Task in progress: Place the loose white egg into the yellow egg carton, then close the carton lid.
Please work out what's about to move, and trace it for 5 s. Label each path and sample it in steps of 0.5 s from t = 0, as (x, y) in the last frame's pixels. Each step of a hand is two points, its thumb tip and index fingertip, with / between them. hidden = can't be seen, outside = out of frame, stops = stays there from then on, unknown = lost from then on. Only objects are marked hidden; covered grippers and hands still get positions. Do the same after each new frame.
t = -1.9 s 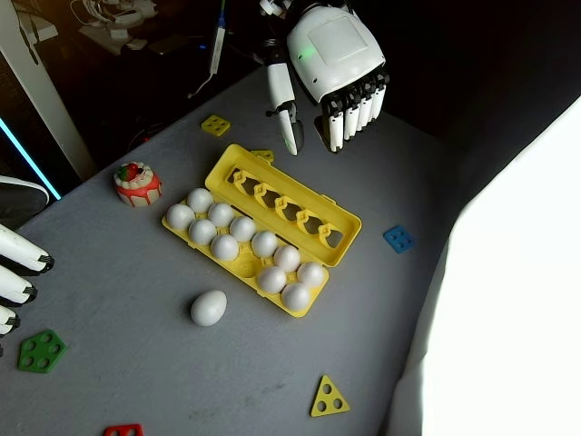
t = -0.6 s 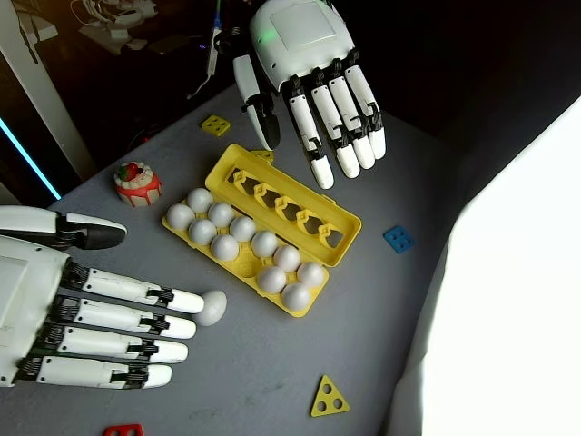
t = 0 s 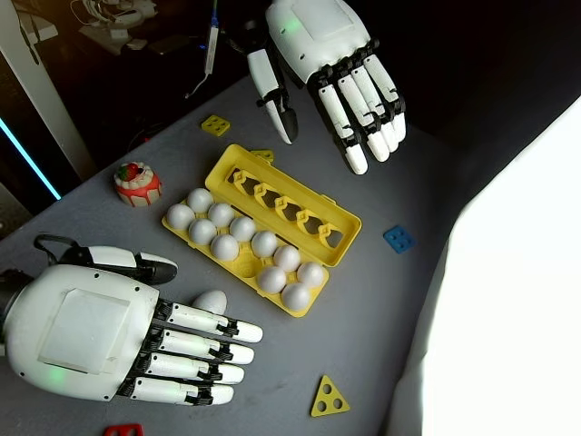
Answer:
left robot hand: (177, 270)/(262, 334) (174, 275)/(268, 324) (178, 272)/(272, 311) (186, 275)/(270, 310) (189, 284)/(259, 311) (193, 287)/(254, 316) (202, 286)/(240, 314) (213, 278)/(247, 304) (228, 247)/(263, 269) (238, 229)/(271, 249) (244, 238)/(276, 259)
right robot hand: (290, 144)/(360, 173) (280, 151)/(344, 189) (280, 151)/(339, 190) (276, 146)/(331, 184) (260, 147)/(316, 188) (246, 152)/(299, 195) (236, 153)/(285, 196) (231, 153)/(277, 198) (248, 151)/(297, 193) (262, 153)/(315, 192) (262, 154)/(315, 193)

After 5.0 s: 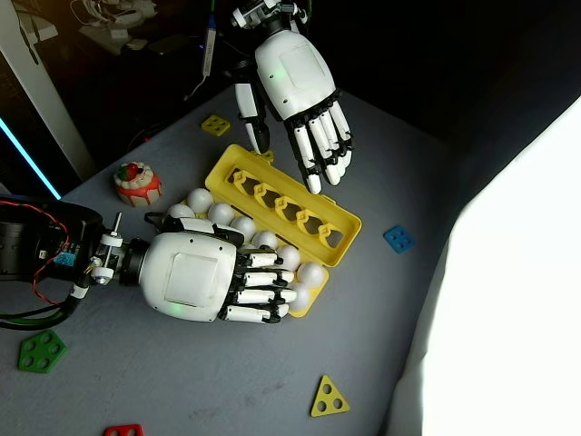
white egg: hidden hidden (247, 263) (247, 263) (247, 263) (247, 263) (247, 263) (247, 263) (242, 269) (232, 278) (233, 278)
yellow egg carton: (261, 231) (261, 231) (261, 231) (261, 231) (261, 231) (261, 231) (261, 231) (261, 231) (261, 236) (256, 246) (258, 247)
left robot hand: (244, 239)/(277, 260) (251, 219)/(291, 247) (244, 238)/(298, 277) (179, 253)/(253, 324) (120, 264)/(194, 353) (93, 269)/(167, 362) stops
right robot hand: (261, 154)/(315, 193) (261, 154)/(314, 194) (268, 154)/(323, 191) (286, 157)/(347, 180) (286, 170)/(333, 183) (301, 175)/(321, 186) (291, 182)/(308, 193) (290, 183)/(305, 194) (295, 183)/(310, 200) (288, 183)/(308, 213) (257, 185)/(289, 218)

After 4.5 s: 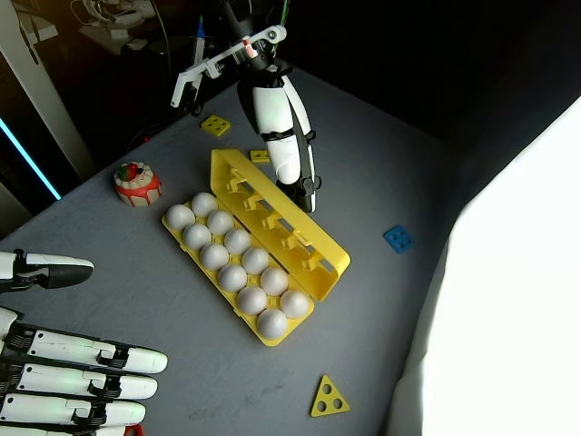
yellow egg carton: (256, 246) (258, 247) (261, 248) (262, 249) (262, 249) (262, 249) (261, 250) (259, 249) (253, 249) (245, 255) (241, 263)
right robot hand: (288, 183)/(308, 213) (257, 185)/(289, 218) (226, 186)/(269, 223) (224, 186)/(269, 223) (266, 187)/(297, 216) (309, 188)/(326, 208) (314, 198)/(325, 218) (313, 202)/(324, 227) (313, 197)/(323, 232) (269, 194)/(289, 241) (205, 199)/(237, 247)

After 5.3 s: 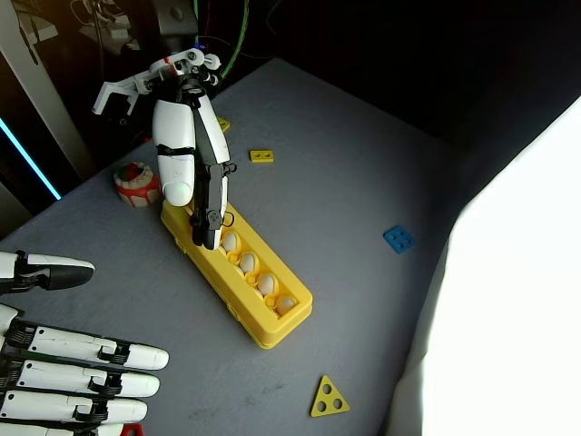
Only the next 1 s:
right robot hand: (178, 205)/(212, 249) (189, 206)/(232, 252) (201, 206)/(253, 255)

